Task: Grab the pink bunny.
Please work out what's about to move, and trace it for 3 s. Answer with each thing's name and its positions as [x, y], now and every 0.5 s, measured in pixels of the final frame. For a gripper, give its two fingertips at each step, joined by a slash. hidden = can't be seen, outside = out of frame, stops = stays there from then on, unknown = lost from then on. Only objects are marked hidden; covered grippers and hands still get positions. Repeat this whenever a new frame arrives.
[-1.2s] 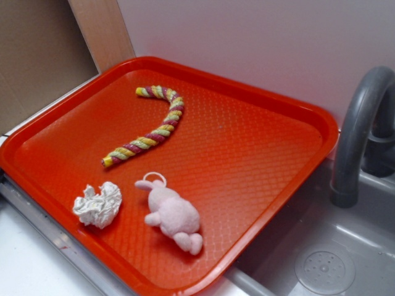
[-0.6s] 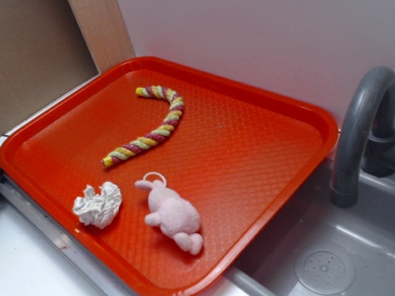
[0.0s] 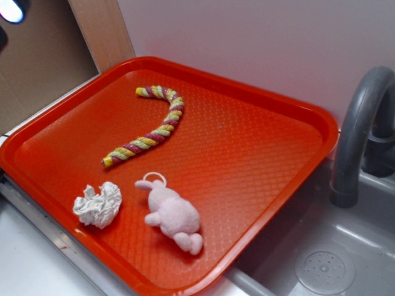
pink plush bunny: [173, 215] [173, 215] [173, 215] [173, 215] [165, 184] [154, 145] [148, 122]
black robot gripper: [0, 54]/[20, 22] [56, 130]/[98, 85] [94, 175]/[139, 134] [132, 220]/[181, 184] [135, 204]/[175, 169] [129, 172]/[157, 139] [125, 153]/[147, 121]

